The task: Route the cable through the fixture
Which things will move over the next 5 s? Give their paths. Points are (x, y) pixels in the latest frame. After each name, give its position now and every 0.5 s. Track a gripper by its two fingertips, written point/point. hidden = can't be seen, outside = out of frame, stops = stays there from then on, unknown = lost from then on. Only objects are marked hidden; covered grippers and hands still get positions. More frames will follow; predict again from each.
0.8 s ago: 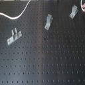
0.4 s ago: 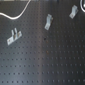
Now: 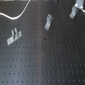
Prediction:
white cable: (81, 8) (80, 8) (79, 9) (77, 9) (74, 10) (72, 11) (72, 10) (72, 9) (72, 8) (72, 12) (74, 13)
robot gripper: outside outside (81, 0)/(82, 0) (76, 5)/(77, 5) (71, 10)/(72, 9) (68, 10)/(69, 9) (67, 9)/(68, 8) (68, 8)/(69, 7) (64, 4)/(65, 3) (66, 2)/(67, 1) outside

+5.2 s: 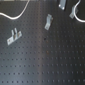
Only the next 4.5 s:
white cable: (75, 12) (77, 11) (77, 11) (77, 11) (77, 11) (76, 11) (76, 11) (75, 11) (74, 10) (74, 10)
robot gripper: outside outside outside outside outside (71, 1)/(72, 1) (71, 1)/(72, 1) outside (66, 1)/(68, 0) (65, 0)/(66, 0)

